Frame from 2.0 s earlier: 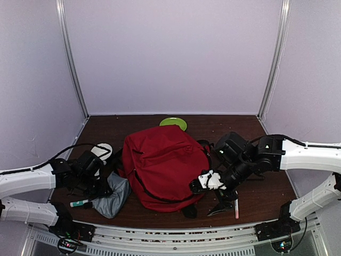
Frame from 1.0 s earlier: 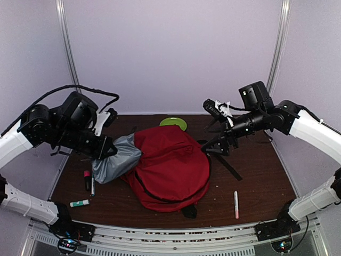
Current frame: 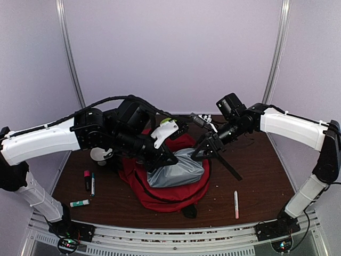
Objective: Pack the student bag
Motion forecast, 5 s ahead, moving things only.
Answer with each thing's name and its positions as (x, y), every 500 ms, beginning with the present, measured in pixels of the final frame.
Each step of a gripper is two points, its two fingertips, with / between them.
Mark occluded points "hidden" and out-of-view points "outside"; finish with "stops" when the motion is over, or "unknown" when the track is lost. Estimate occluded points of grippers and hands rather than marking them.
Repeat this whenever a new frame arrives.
grey pencil pouch: (176, 169) (181, 157) (194, 132) (206, 107) (213, 116) (220, 141) (232, 187) (233, 192) (232, 190) (233, 184) (234, 183)
white marker with pink cap: (236, 205) (236, 205) (236, 205) (236, 205) (236, 205) (236, 205) (247, 210) stops
left gripper: (176, 163)/(177, 160) (181, 153)/(181, 150) (195, 136)/(193, 134) (209, 120)/(204, 118) (208, 120)/(205, 118) (207, 124)/(205, 122) (202, 138)/(201, 136) (191, 145)/(191, 143) (182, 149)/(181, 147) (178, 151)/(177, 149) (175, 155)/(175, 153)
right gripper: (191, 158)/(196, 144) (197, 149)/(198, 145) (211, 129)/(212, 126) (224, 110)/(225, 108) (226, 112)/(227, 110) (225, 116)/(226, 113) (231, 139)/(231, 137) (233, 168)/(231, 161) (233, 187)/(230, 178) (233, 174)/(231, 170) (235, 180)/(233, 175)

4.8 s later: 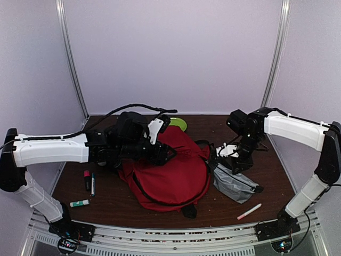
grey pencil pouch: (234, 183) (234, 183) (233, 182) (235, 179) (236, 176) (240, 164) (241, 161) (235, 164) (227, 170) (218, 176) (200, 179)
left gripper: (176, 154)/(176, 152) (174, 156)/(173, 154) (173, 158)/(173, 156) (172, 162)/(171, 160) (179, 173)/(178, 171) (187, 203)/(189, 199) (174, 210)/(176, 207) (174, 195)/(176, 192) (178, 174)/(180, 171) (182, 153)/(184, 150) (177, 147)/(179, 145)
right gripper: (234, 174)/(232, 171) (237, 189)/(233, 181) (233, 189)/(230, 182) (233, 186)/(230, 180) (234, 180)/(232, 176) (242, 166)/(240, 163) (242, 164)/(241, 161) (237, 168)/(236, 165) (231, 174)/(229, 171) (224, 180)/(222, 177) (209, 182)/(208, 179)

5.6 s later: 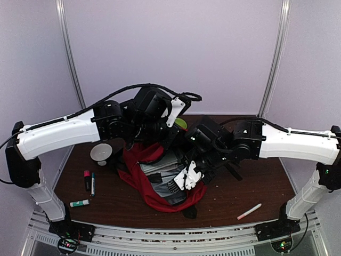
grey pencil pouch: (172, 182) (165, 175) (164, 171) (169, 181) (167, 176) (167, 177) (167, 180) (168, 180) (169, 181) (170, 184) (179, 187)
red backpack: (164, 167) (164, 167) (164, 167) (164, 166) (162, 162) (162, 162) (163, 164) (163, 164) (165, 166) (170, 171) (174, 176)
left gripper: (167, 148)/(169, 146) (161, 148)/(163, 146) (159, 149)/(161, 147) (156, 148)/(158, 146) (153, 142)/(155, 140) (155, 143)/(157, 141) (159, 149)/(161, 147) (160, 151)/(162, 149) (161, 152)/(163, 150) (163, 155)/(166, 153) (158, 159)/(161, 157)
right gripper: (188, 184)/(186, 181) (180, 179)/(179, 175) (178, 173)/(176, 170) (183, 179)/(181, 176) (177, 172)/(175, 169) (182, 173)/(179, 168) (195, 177)/(192, 171) (198, 181)/(195, 177) (204, 183)/(200, 179) (225, 176)/(222, 171) (224, 187)/(223, 184)

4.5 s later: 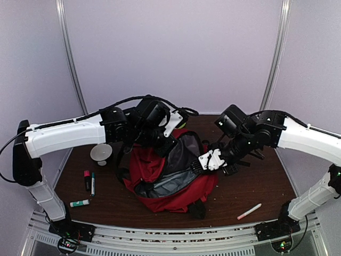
grey pencil pouch: (170, 184) (180, 188) (181, 190) (181, 191) hidden hidden hidden hidden hidden hidden hidden
red backpack: (170, 171) (175, 177) stops
left gripper: (164, 155)/(166, 153) (158, 159)/(161, 157) (168, 184)/(172, 181) (169, 195)/(173, 191) (154, 177)/(158, 172) (160, 179)/(166, 171) (166, 177)/(173, 170) (167, 176)/(174, 168) stops
right gripper: (226, 175)/(223, 171) (224, 188)/(223, 185) (220, 172)/(218, 168) (216, 162)/(214, 158) (214, 166)/(212, 162) (212, 169)/(210, 165) (213, 164)/(211, 161) (215, 162)/(214, 160) (208, 166)/(207, 163) (210, 167)/(208, 164) (214, 162)/(211, 159)

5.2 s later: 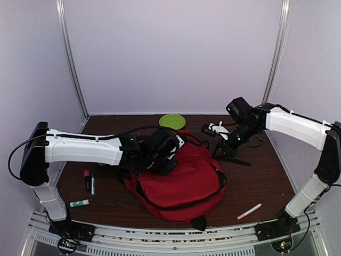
right gripper: (216, 158)/(212, 156) (211, 165)/(209, 162) (214, 161)/(212, 159) (218, 157)/(216, 155) (218, 158)/(216, 155) (216, 163)/(214, 161) (214, 168)/(212, 165) (218, 165)/(216, 163) (228, 155)/(225, 153) (228, 152)/(226, 150) (212, 164)/(210, 161)

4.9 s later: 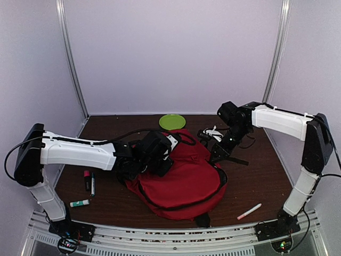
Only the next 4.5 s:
left gripper: (164, 174)/(170, 167) (165, 178)/(172, 171) (166, 178)/(172, 171) (166, 178)/(172, 171) (166, 178)/(172, 171) (166, 178)/(172, 171) (165, 178)/(172, 171) (164, 180)/(171, 173) (166, 178)/(172, 171) (178, 168)/(182, 162)
right gripper: (211, 163)/(209, 161) (213, 165)/(211, 163) (212, 168)/(209, 165) (211, 167)/(209, 165) (211, 171)/(209, 168) (209, 172)/(206, 169) (214, 168)/(211, 164) (212, 167)/(210, 164) (213, 163)/(211, 160) (214, 155)/(213, 153)

